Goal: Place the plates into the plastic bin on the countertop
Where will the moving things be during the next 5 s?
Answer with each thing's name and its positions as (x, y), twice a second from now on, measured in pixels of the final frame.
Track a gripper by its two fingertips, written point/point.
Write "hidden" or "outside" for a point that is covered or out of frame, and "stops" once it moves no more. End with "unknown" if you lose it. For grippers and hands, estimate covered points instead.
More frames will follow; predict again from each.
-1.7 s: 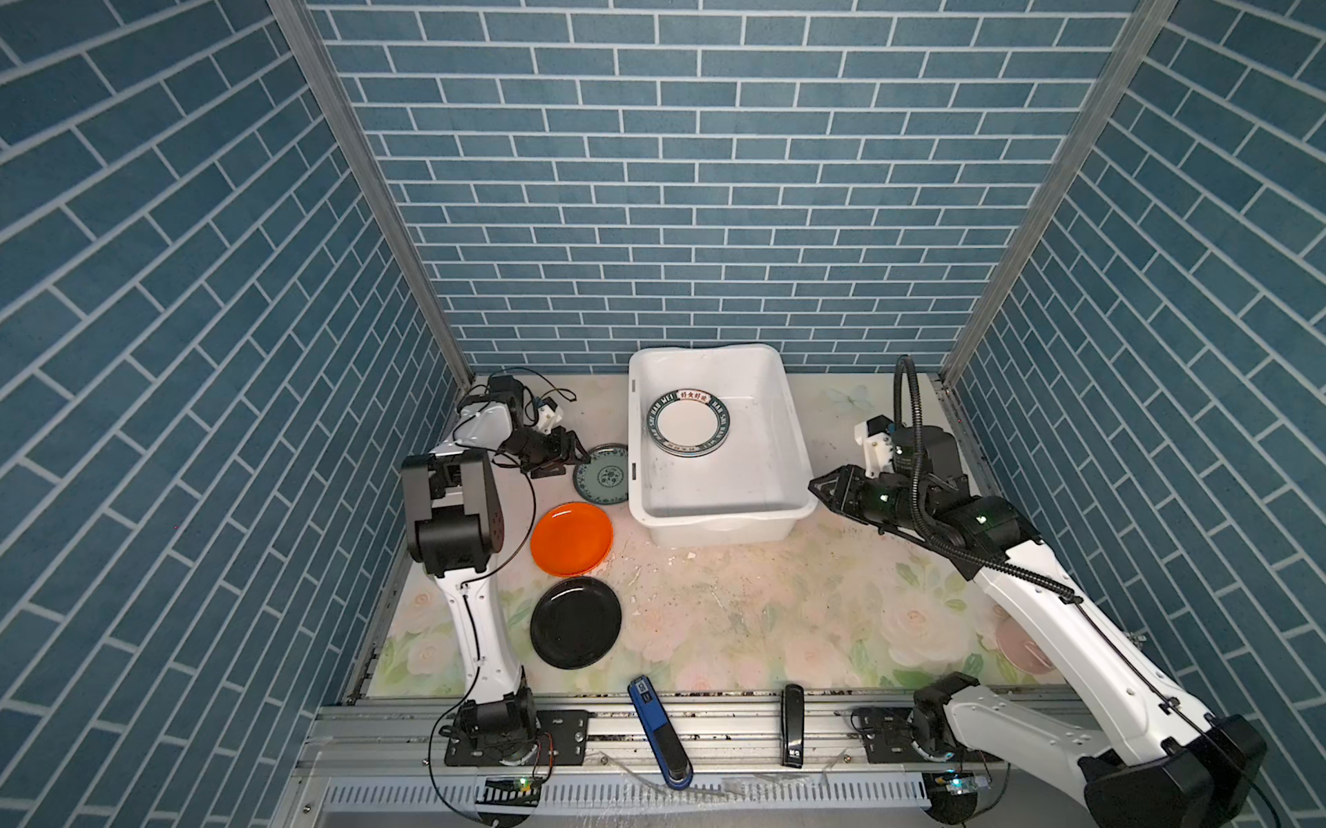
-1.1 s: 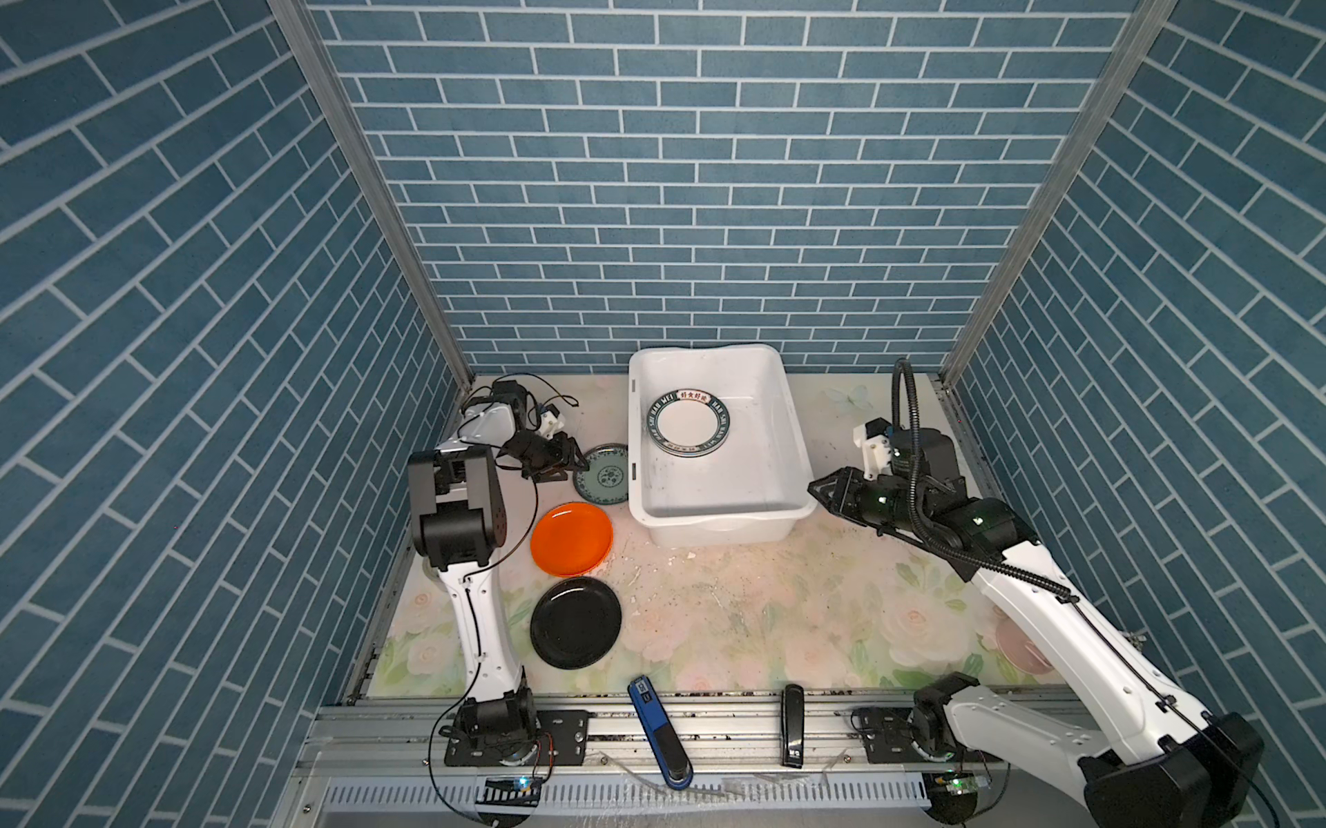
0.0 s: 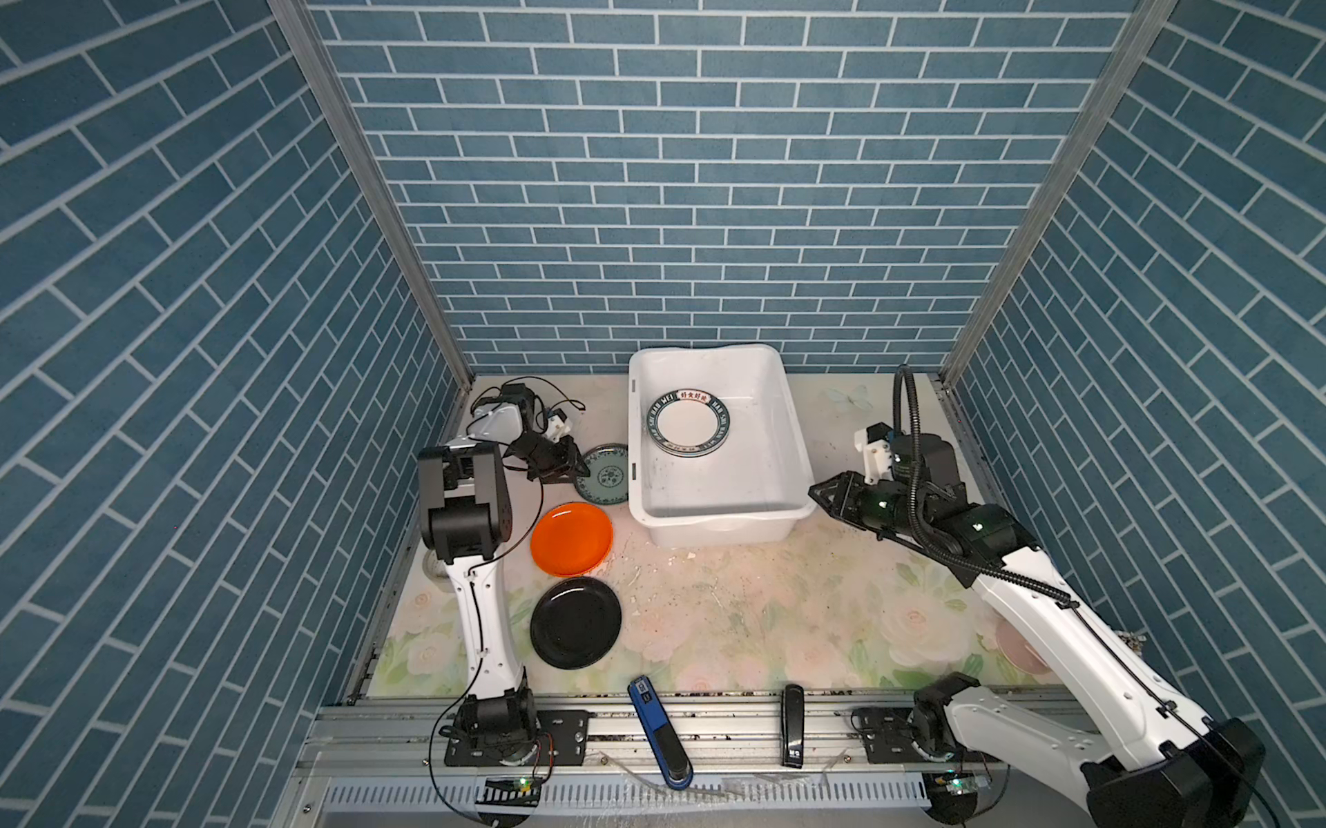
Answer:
green patterned plate: (607, 474) (607, 474) (607, 474) (609, 472) (588, 455) (561, 420) (571, 397) (612, 402) (653, 416) (665, 421) (669, 424)
robot's left gripper: (576, 479)/(589, 474) (577, 480)/(587, 476) (577, 480)/(583, 477) (579, 473)/(582, 472) (556, 457)/(558, 456) (526, 423)/(529, 422) (521, 391)/(524, 390) (575, 398)/(578, 398) (614, 408)/(617, 409) (623, 412)/(625, 412) (624, 414)/(627, 414)
robot's right gripper: (810, 491)/(819, 495) (811, 492)/(819, 496) (811, 491)/(819, 495) (810, 492)/(818, 496) (809, 489)/(817, 493) (804, 488)/(813, 492) (782, 464)/(792, 468) (720, 438)/(734, 442) (703, 434)/(716, 437) stops

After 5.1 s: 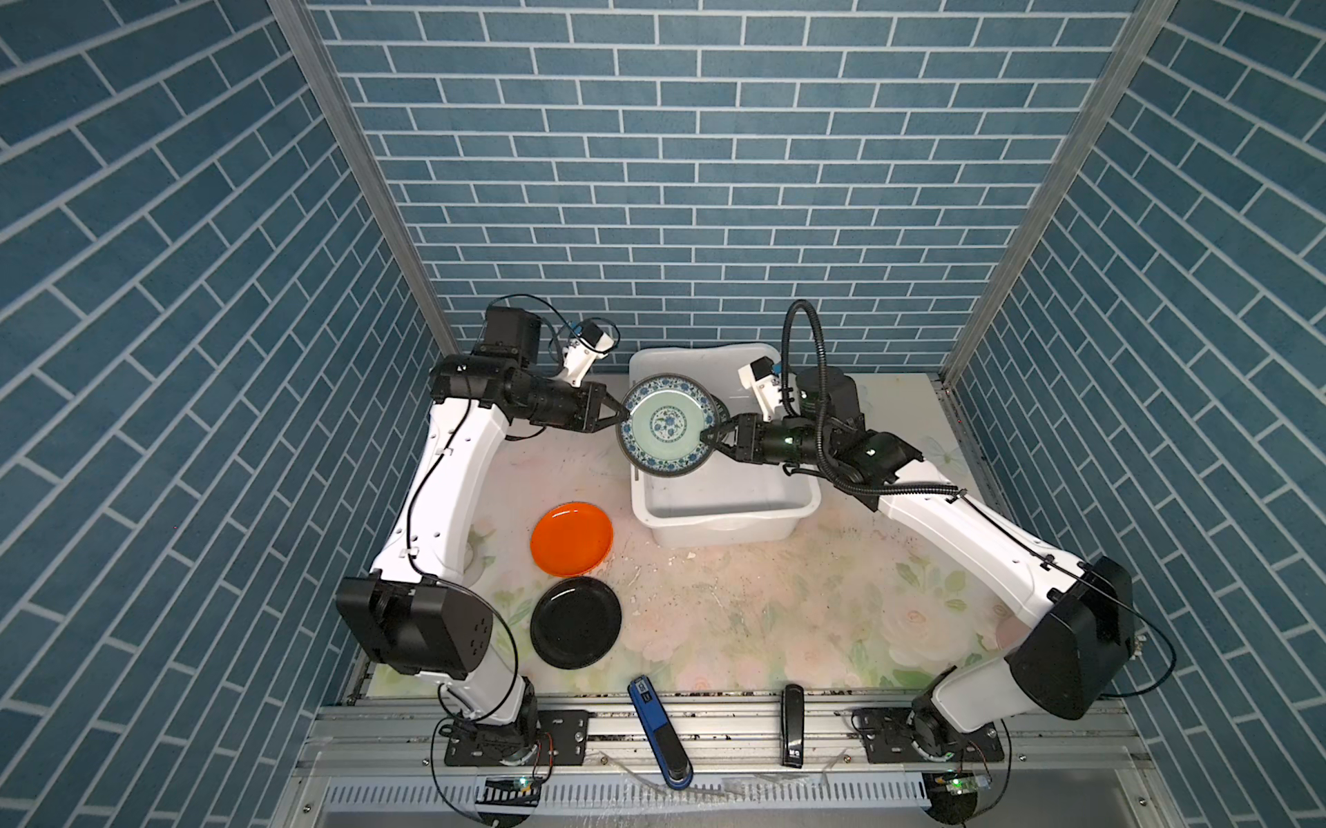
green patterned plate: (669, 424) (669, 424) (689, 419) (714, 422) (708, 446) (700, 470) (697, 485) stops
robot's left gripper: (625, 415)/(628, 415) (622, 414)/(634, 415) (580, 414)/(625, 419) (557, 415)/(604, 419) (563, 416)/(608, 420) stops
robot's right gripper: (702, 435)/(708, 436) (703, 432)/(704, 433) (725, 426)/(726, 426) (746, 421)/(748, 422) (738, 441)/(740, 441) (727, 465)/(729, 465) (722, 484)/(724, 484) stops

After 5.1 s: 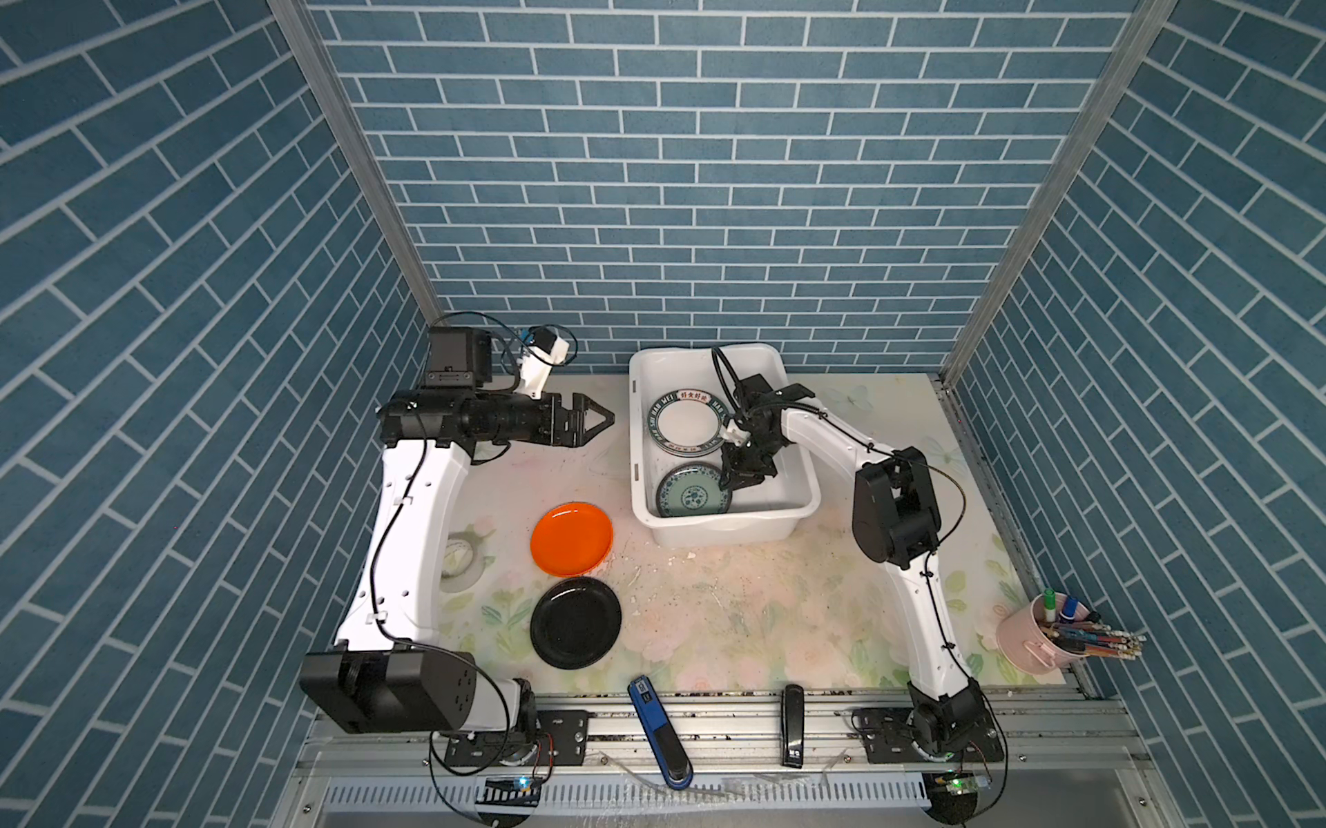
robot's left gripper: (569, 414)/(612, 418) (570, 414)/(612, 418) (564, 412)/(608, 416) (537, 426)/(585, 425) (534, 474)/(577, 475) (525, 503)/(561, 499) (529, 524)/(556, 522) (534, 532)/(554, 530) (538, 534)/(552, 533) stops
robot's right gripper: (720, 488)/(728, 489) (719, 488)/(731, 488) (720, 483)/(736, 483) (725, 452)/(742, 452) (750, 428)/(767, 427) (786, 452)/(803, 453) (791, 458)/(808, 460) (786, 454)/(802, 457) stops

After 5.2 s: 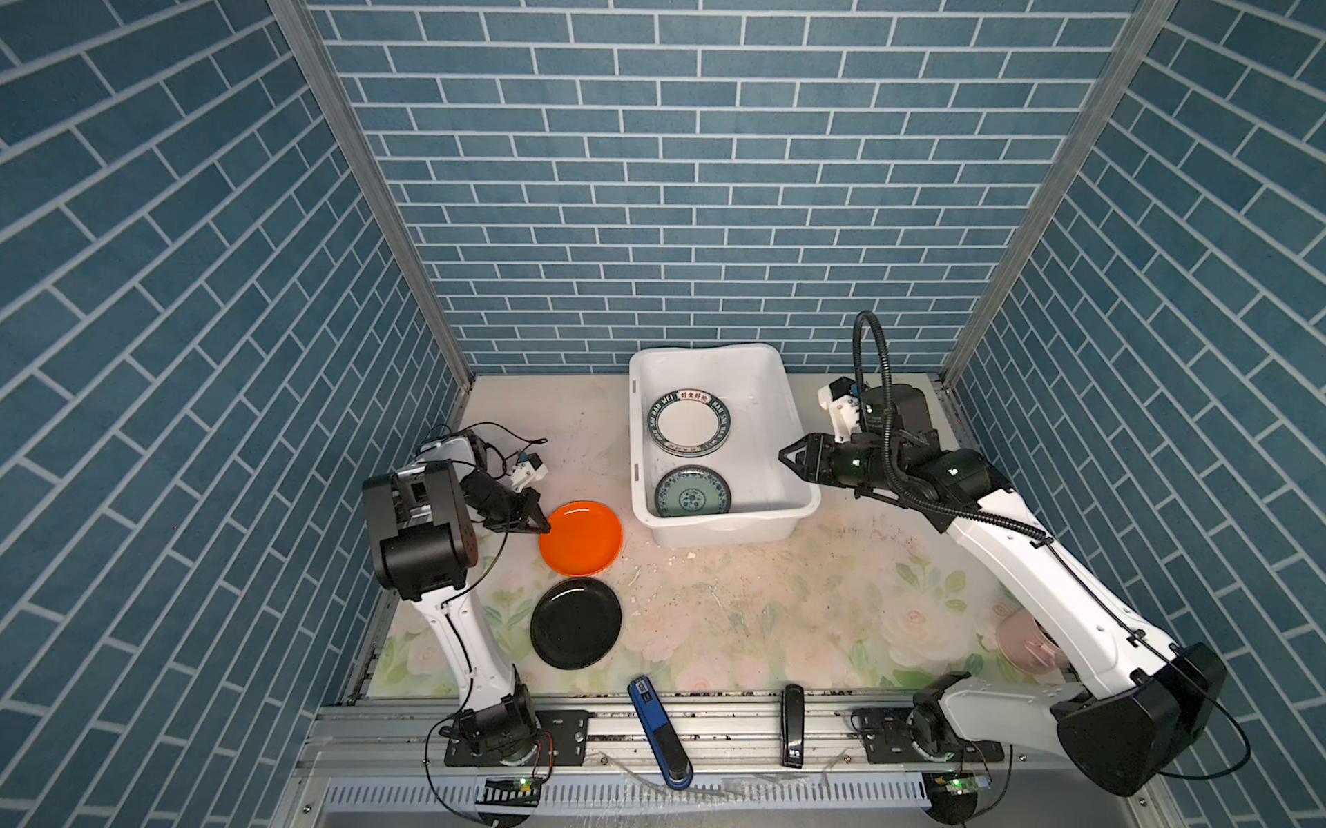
orange plate: (580, 538) (576, 524) (564, 484) (559, 447) (604, 437) (635, 443) (655, 447) (659, 444) (659, 443) (661, 439) (690, 437)
robot's left gripper: (546, 531)/(549, 530) (541, 515)/(544, 515) (526, 472)/(529, 472) (517, 435)/(520, 435) (561, 421)/(564, 421) (602, 426)/(605, 427) (612, 427)/(615, 428) (617, 424)/(619, 425) (617, 422)/(620, 422) (602, 416)/(631, 424) (573, 403)/(621, 423)
robot's right gripper: (781, 454)/(795, 457) (780, 453)/(795, 455) (777, 451)/(792, 454) (749, 447)/(766, 451) (713, 421)/(724, 426) (696, 436)/(708, 438) (695, 438)/(707, 440) (695, 440)/(703, 441) (697, 438)/(698, 439) (696, 436)/(697, 436) (725, 438)/(726, 439)

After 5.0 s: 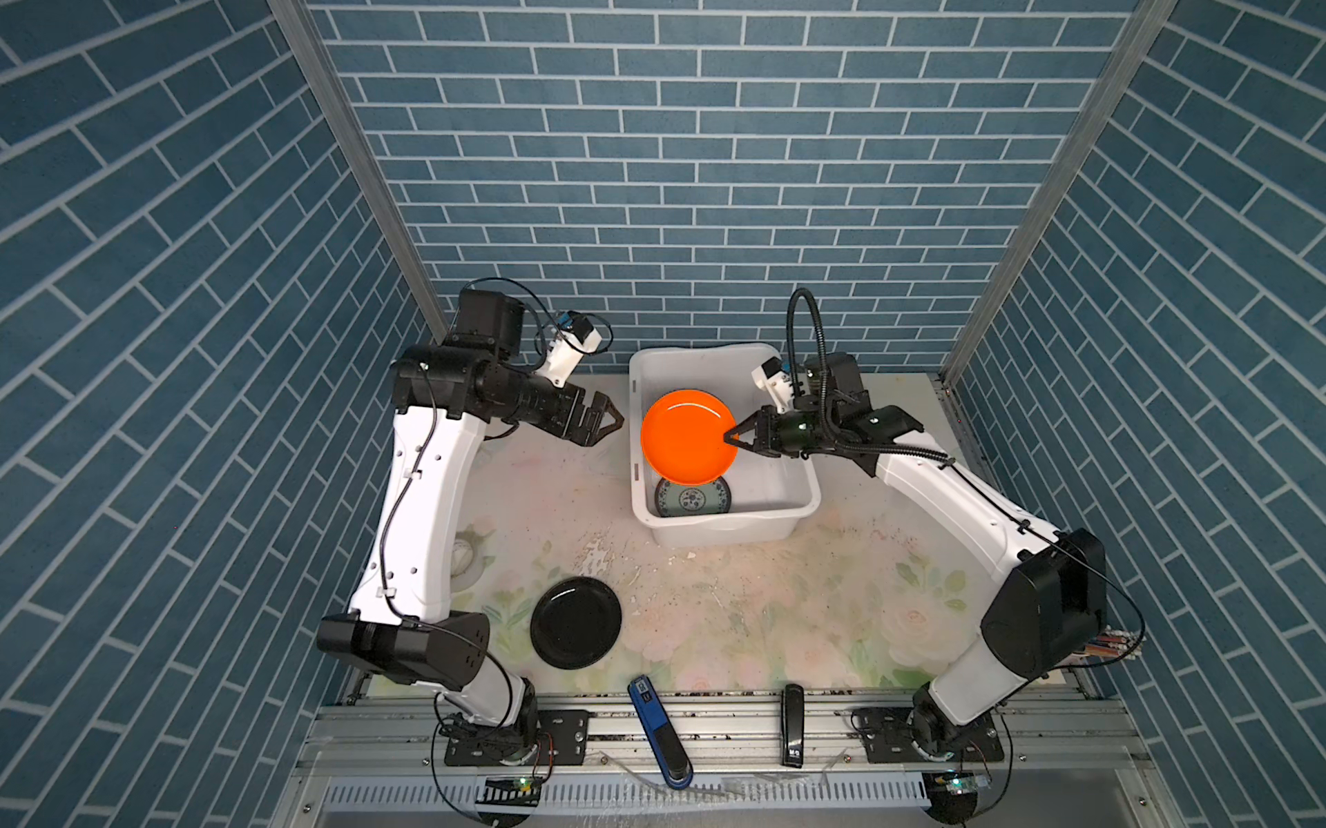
orange plate: (690, 437) (709, 432) (722, 423) (724, 428) (716, 449) (710, 472) (707, 485) (702, 487) stops
robot's left gripper: (573, 403)/(621, 423) (566, 410)/(615, 432) (535, 380)/(592, 402) (553, 377)/(607, 394) (567, 385)/(617, 400) stops
robot's right gripper: (725, 438)/(726, 439) (751, 444)/(753, 444) (759, 418)/(760, 418) (757, 416)/(759, 417) (750, 440)/(751, 440) (735, 463)/(737, 464) (735, 479)/(737, 479) (730, 481)/(732, 481) (728, 483)/(730, 483) stops

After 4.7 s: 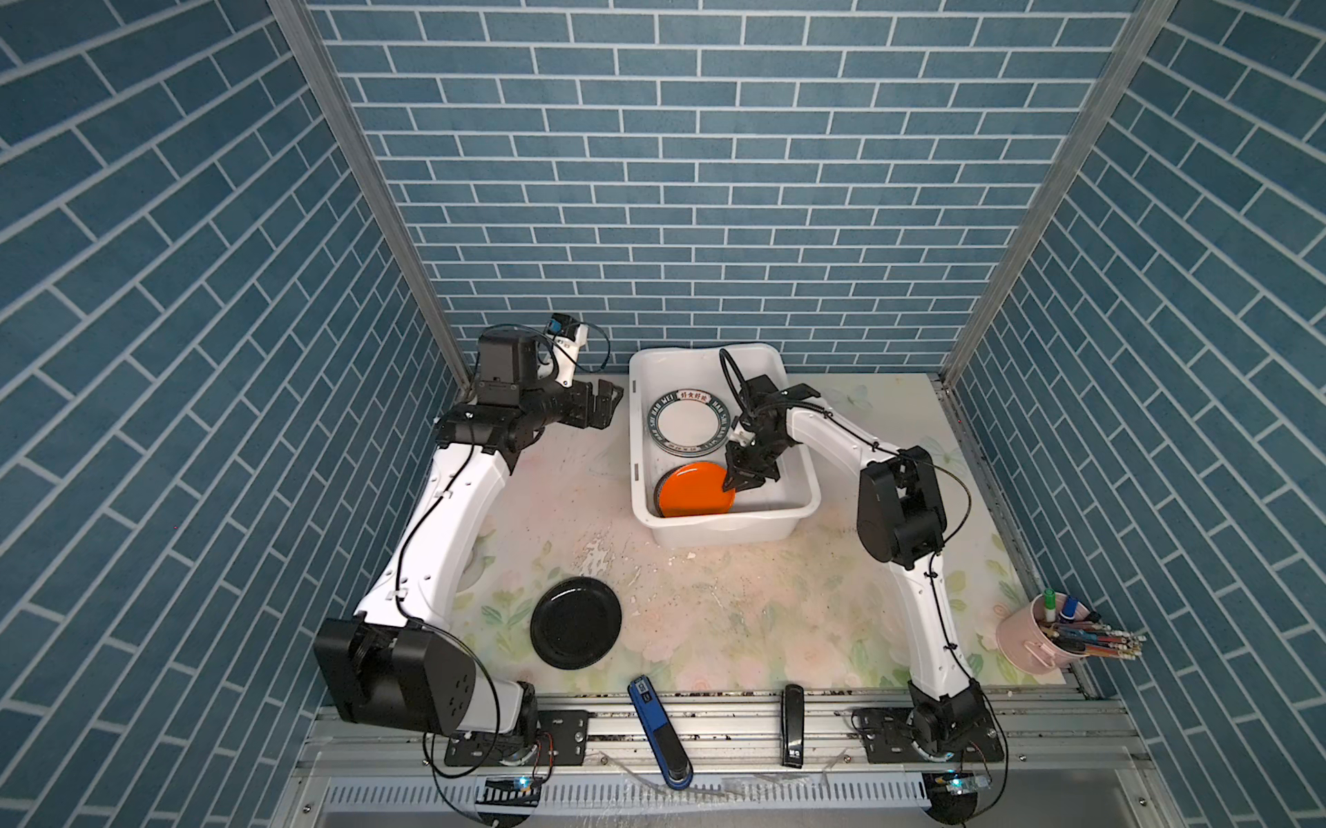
robot's left gripper: (572, 380)/(621, 391) (572, 380)/(621, 391) (573, 381)/(622, 391) (574, 385)/(623, 394) (574, 386)/(623, 395) (572, 387)/(622, 396) (550, 402)/(600, 414) (538, 438)/(580, 451) (539, 485)/(571, 505) (544, 568)/(570, 594) (530, 574)/(549, 590)
robot's right gripper: (723, 489)/(729, 491) (720, 491)/(730, 493) (716, 492)/(729, 495) (714, 494)/(728, 497) (714, 495)/(732, 498) (716, 489)/(734, 491) (723, 453)/(740, 456) (739, 426)/(755, 429) (749, 429)/(764, 432) (764, 439)/(776, 440) (786, 475)/(797, 477)

